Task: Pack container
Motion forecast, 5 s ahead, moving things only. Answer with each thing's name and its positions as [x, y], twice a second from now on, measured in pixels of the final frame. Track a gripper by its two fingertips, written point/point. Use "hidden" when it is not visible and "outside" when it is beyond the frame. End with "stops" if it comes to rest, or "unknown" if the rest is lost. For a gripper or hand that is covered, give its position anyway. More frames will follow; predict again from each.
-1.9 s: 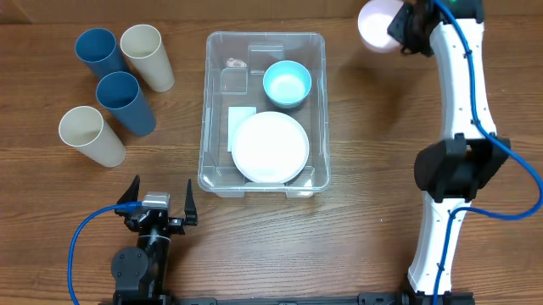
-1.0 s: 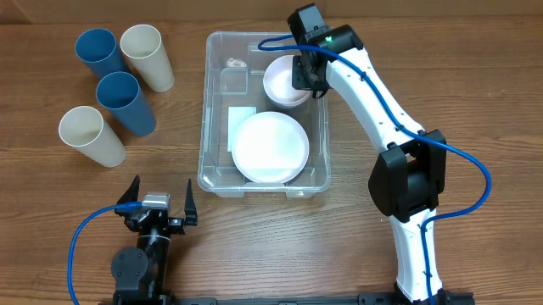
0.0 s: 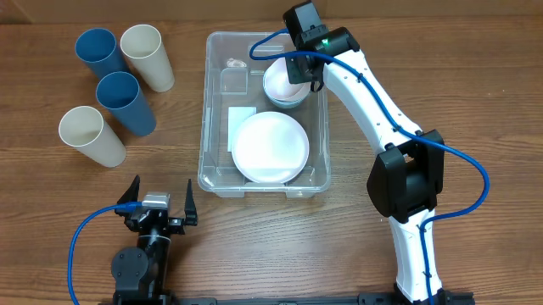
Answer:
robot's left gripper: [141, 177]/[188, 180] [148, 178]/[192, 180] [148, 178]/[192, 179] [148, 178]/[192, 179] [148, 178]/[193, 179] [148, 178]/[193, 179] [148, 178]/[192, 179] [180, 179]/[219, 195] [134, 186]/[187, 190] [127, 163]/[180, 158] [112, 128]/[163, 118]
robot's right gripper: [305, 69]/[309, 69] [304, 69]/[309, 68] [304, 79]/[309, 78] [297, 59]/[318, 55] [394, 13]/[436, 32] [499, 25]/[532, 58] stops

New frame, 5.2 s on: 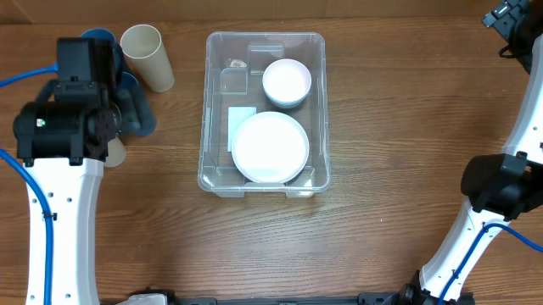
robot's left gripper: [78, 119]/[132, 107] [69, 102]/[114, 95] [130, 84]/[182, 93] [168, 82]/[212, 94] [133, 96]/[181, 96] [120, 101]/[166, 100] [118, 109]/[162, 108] [128, 97]/[162, 98] [134, 100]/[153, 101] [150, 110]/[150, 110] [170, 80]/[170, 80]

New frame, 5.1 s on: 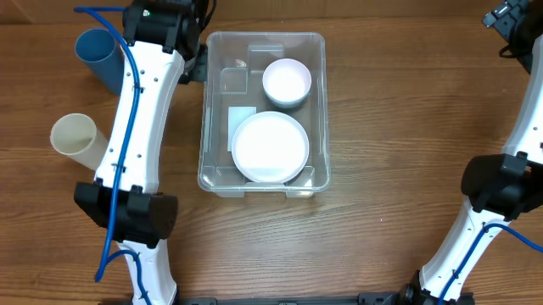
robot's left gripper: [176, 73]/[176, 73] [248, 37]/[248, 37] [256, 65]/[256, 65] [247, 62]/[247, 62] [239, 57]/[260, 57] [235, 51]/[260, 51] [232, 41]/[260, 43] [162, 31]/[197, 22] [116, 44]/[139, 19] [119, 55]/[129, 23] [133, 72]/[122, 33]

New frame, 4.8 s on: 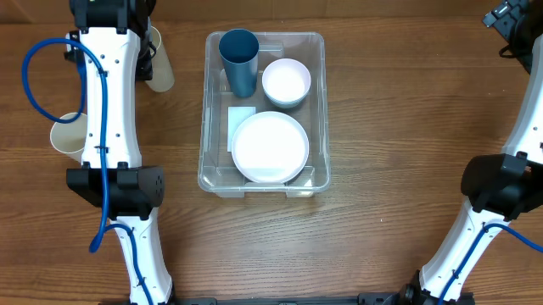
blue cup: hidden [104, 61] [104, 61] [105, 60] [107, 49] [98, 37] hidden hidden hidden [239, 56] [239, 56]
robot's left gripper: [133, 79]/[129, 51] [121, 64]/[110, 27] [114, 77]/[105, 49] [103, 70]/[101, 64] [111, 67]/[111, 67] [93, 47]/[93, 47] outside [218, 7]/[218, 7] [217, 19]/[217, 19] [197, 14]/[219, 14] [176, 30]/[214, 24]

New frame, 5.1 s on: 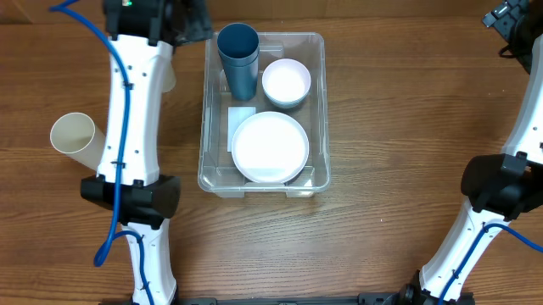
cream cup: [150, 58] [150, 57] [148, 53] [148, 53] [149, 53] [151, 53] [161, 56] [185, 63] [208, 70] [226, 84] [230, 95]
robot's left gripper: [152, 37]/[196, 26] [130, 39]/[175, 37] [143, 60]/[182, 62] [164, 55]/[203, 61] [141, 22]/[184, 29] [152, 40]/[178, 44] [171, 56]/[172, 56] [161, 31]/[161, 31] [224, 55]/[225, 55] [245, 79]/[245, 79] [238, 81]/[251, 84]

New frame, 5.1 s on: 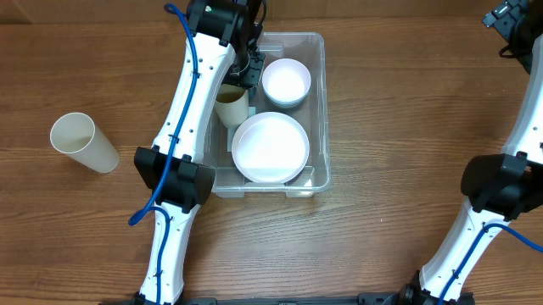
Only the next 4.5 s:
cream cup: [84, 142] [84, 142] [84, 142] [84, 142] [84, 142] [93, 154] [195, 53] hidden hidden hidden
robot's left gripper: [238, 81]/[250, 84] [224, 66]/[248, 72] [125, 90]/[163, 90] [65, 149]/[104, 134] [75, 138]/[116, 123] [117, 148]/[117, 148] [205, 78]/[206, 78] [241, 90]/[241, 90] [230, 92]/[249, 97] [217, 80]/[248, 86]

